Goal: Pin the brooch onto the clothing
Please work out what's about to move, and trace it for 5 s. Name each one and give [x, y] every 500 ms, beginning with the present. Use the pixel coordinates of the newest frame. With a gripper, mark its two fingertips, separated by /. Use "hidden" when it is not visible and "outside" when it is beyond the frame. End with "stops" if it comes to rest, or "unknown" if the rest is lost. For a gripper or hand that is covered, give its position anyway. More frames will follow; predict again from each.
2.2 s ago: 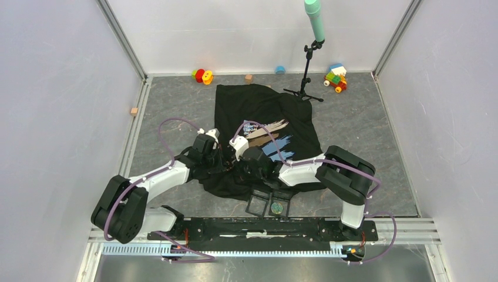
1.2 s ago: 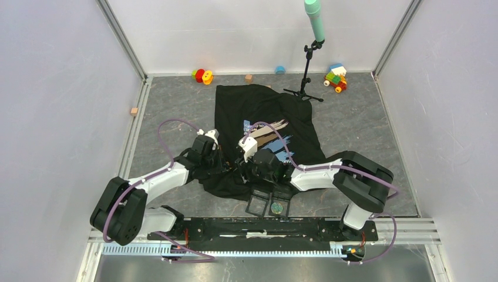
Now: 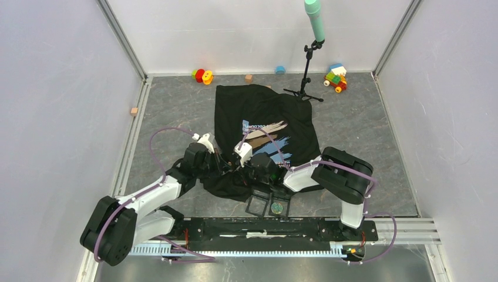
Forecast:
robot's right gripper: [234, 172]/[234, 172] [236, 175]/[238, 172] [250, 164]/[261, 153] [242, 168]/[251, 160] [238, 168]/[246, 165] [237, 169]/[242, 167] [236, 168]/[241, 167] [236, 168]/[240, 167] [234, 167]/[238, 166] [234, 166]/[239, 164] [246, 170]/[251, 159]

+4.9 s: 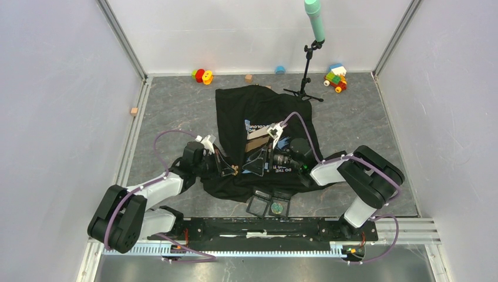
robot's right gripper: [243, 167]/[249, 158] [249, 175]/[252, 162] [246, 168]/[247, 159] [244, 167]/[244, 162] [244, 168]/[243, 165] [244, 169]/[244, 168] stops

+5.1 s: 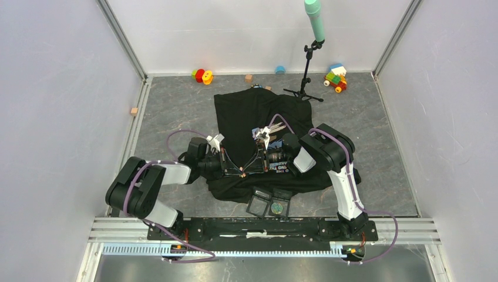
small gold brooch: [242, 172] [243, 173] [244, 173] [246, 173] [247, 171] [247, 169] [247, 170] [247, 167] [252, 155] [254, 159] [256, 157]
robot's left gripper: [242, 173]/[242, 173] [243, 173]/[243, 173] [244, 174]/[244, 174] [246, 173]/[246, 173] [246, 171]/[246, 171] [246, 170]/[246, 170] [246, 170]/[246, 170] [246, 168]/[246, 168] [251, 157]/[251, 157] [252, 160]/[252, 160] [254, 159]/[254, 159]
robot's right gripper: [243, 171]/[243, 170] [244, 172]/[243, 170] [244, 173]/[244, 171] [247, 173]/[247, 170] [252, 170]/[251, 167] [250, 168]/[249, 166] [248, 168]/[248, 166] [253, 170]/[254, 161] [261, 163]/[264, 149] [264, 167]/[266, 150] [258, 167]/[258, 156]

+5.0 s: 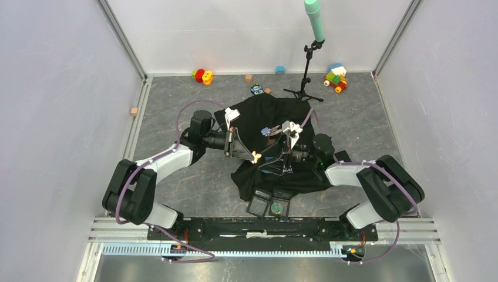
small gold brooch: [256, 157] [257, 160] [258, 164] [256, 168] [255, 169] [255, 169] [257, 167] [258, 167] [259, 167] [260, 169] [261, 173]
robot's left gripper: [254, 158]/[254, 158] [255, 161]/[255, 161] [257, 165]/[257, 165] [256, 169]/[256, 169] [256, 169]/[256, 169] [257, 169]/[257, 169] [259, 169]/[259, 169] [257, 166]/[257, 166] [256, 166]/[256, 166] [258, 170]/[258, 170] [259, 174]/[259, 174]
robot's right gripper: [259, 167]/[259, 155] [257, 166]/[256, 158] [258, 167]/[257, 164] [257, 168]/[256, 167] [256, 169]/[256, 168] [255, 172]/[254, 167] [254, 170]/[256, 152] [269, 154]/[283, 138] [269, 173]/[276, 152] [265, 177]/[266, 163] [263, 179]/[262, 171]

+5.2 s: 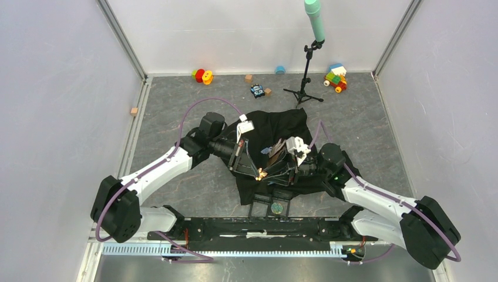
small gold brooch: [261, 174] [259, 178] [257, 180] [256, 180] [256, 176] [258, 171] [258, 167] [258, 164] [257, 163] [254, 169] [252, 173]
robot's left gripper: [259, 175]/[259, 175] [258, 180]/[258, 180] [257, 182]/[257, 182] [257, 181]/[257, 181] [257, 178]/[257, 178] [258, 173]/[258, 173] [258, 168]/[258, 168] [257, 164]/[257, 164] [256, 163]/[256, 163] [253, 163]/[253, 163] [242, 156]/[253, 162]
robot's right gripper: [262, 179]/[262, 173] [259, 183]/[259, 180] [258, 183]/[258, 181] [257, 181]/[257, 180] [257, 177]/[257, 176] [259, 170]/[260, 169] [260, 165]/[260, 164] [261, 161]/[261, 161] [262, 160]/[262, 159] [267, 159]/[267, 158] [266, 162]/[279, 146]

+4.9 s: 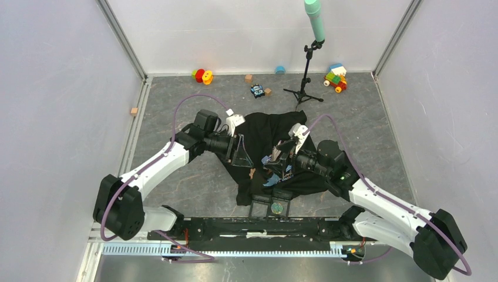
black printed T-shirt: [279, 156] [281, 156] [281, 156] [281, 156] [276, 154] [261, 147] stops
small gold brooch: [252, 173] [251, 174] [251, 175] [251, 175] [240, 183] [224, 179] [223, 178] stops
robot's left gripper: [246, 160]/[253, 164] [223, 150]/[240, 150] [206, 151]/[222, 146] [203, 146]/[216, 140] [209, 134]/[209, 134] [188, 92]/[189, 91] [181, 94]/[195, 83] [209, 94]/[228, 90] [206, 117]/[225, 115] stops
robot's right gripper: [265, 163]/[276, 147] [278, 159]/[295, 147] [288, 163]/[308, 156] [292, 167]/[311, 161] [295, 166]/[315, 161] [298, 166]/[319, 161] [277, 175]/[294, 162] [261, 207]/[273, 191] [267, 215]/[280, 205] [268, 209]/[280, 201] [269, 210]/[281, 202]

